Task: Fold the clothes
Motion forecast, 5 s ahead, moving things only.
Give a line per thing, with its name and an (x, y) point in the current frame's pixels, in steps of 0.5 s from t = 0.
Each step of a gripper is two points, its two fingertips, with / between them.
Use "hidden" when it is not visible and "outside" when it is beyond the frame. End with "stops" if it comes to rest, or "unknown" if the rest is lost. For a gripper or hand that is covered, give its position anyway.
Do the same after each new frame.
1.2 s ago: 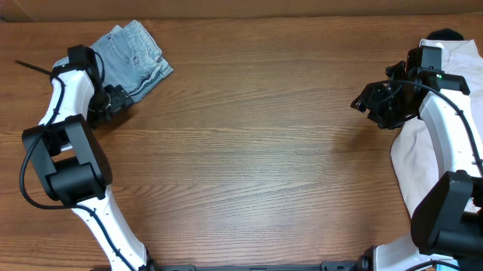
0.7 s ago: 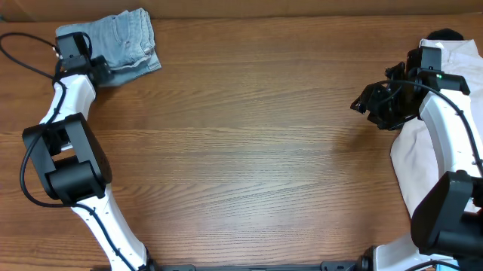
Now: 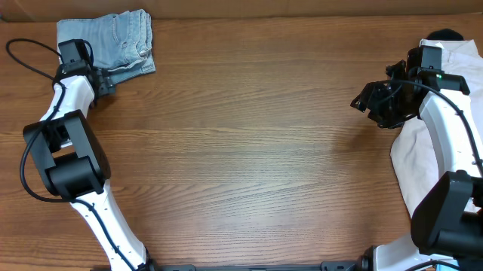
robot's left gripper: (69, 96)/(102, 87) (51, 90)/(84, 79) (80, 77)/(118, 62) (94, 74)/(135, 58) (94, 74)/(135, 58) (95, 74)/(135, 58) (95, 74)/(135, 58) (95, 74)/(135, 58) (95, 74)/(135, 58) (95, 74)/(135, 58) (91, 71)/(133, 55)
robot's right gripper: (352, 105)/(369, 115) (352, 104)/(369, 114) (354, 97)/(383, 109) (359, 109)/(399, 113) (368, 120)/(411, 124) (332, 127)/(370, 116) (321, 165)/(354, 155) (334, 158)/(369, 151) (337, 156)/(373, 151) stops

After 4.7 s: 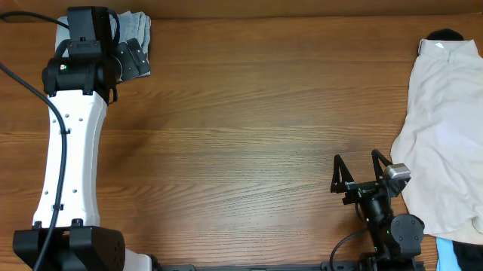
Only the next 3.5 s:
robot's left gripper: (95, 74)/(135, 58) (94, 71)/(138, 55) (120, 161)/(156, 147) (123, 164)/(161, 157) (127, 162)/(168, 159) stops

